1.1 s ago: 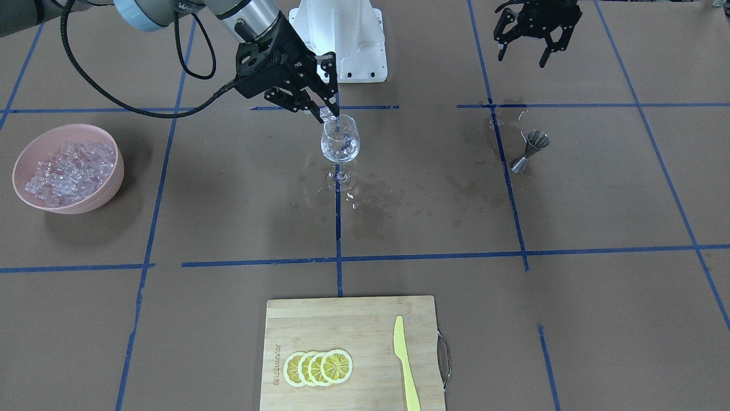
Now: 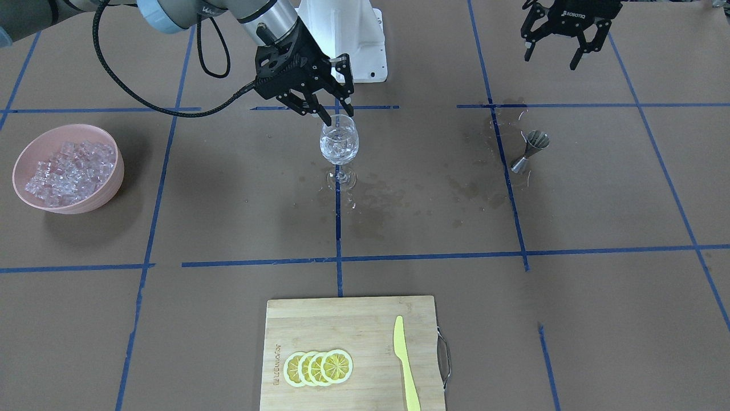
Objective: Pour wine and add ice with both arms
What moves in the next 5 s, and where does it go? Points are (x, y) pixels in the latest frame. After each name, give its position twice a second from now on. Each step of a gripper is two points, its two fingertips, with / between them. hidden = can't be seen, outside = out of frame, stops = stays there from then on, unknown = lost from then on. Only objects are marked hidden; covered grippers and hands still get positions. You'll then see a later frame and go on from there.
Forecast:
robot's left gripper: (570, 69)/(528, 61) (588, 70)/(544, 60) (630, 78)/(581, 67) (701, 103)/(643, 93) outside/(677, 126) outside/(727, 155) outside outside outside outside outside
robot's right gripper: (352, 116)/(334, 124) (357, 105)/(322, 120) (341, 90)/(296, 106) (277, 116)/(227, 123) (198, 149)/(142, 154) (101, 174)/(39, 182) outside outside outside outside outside

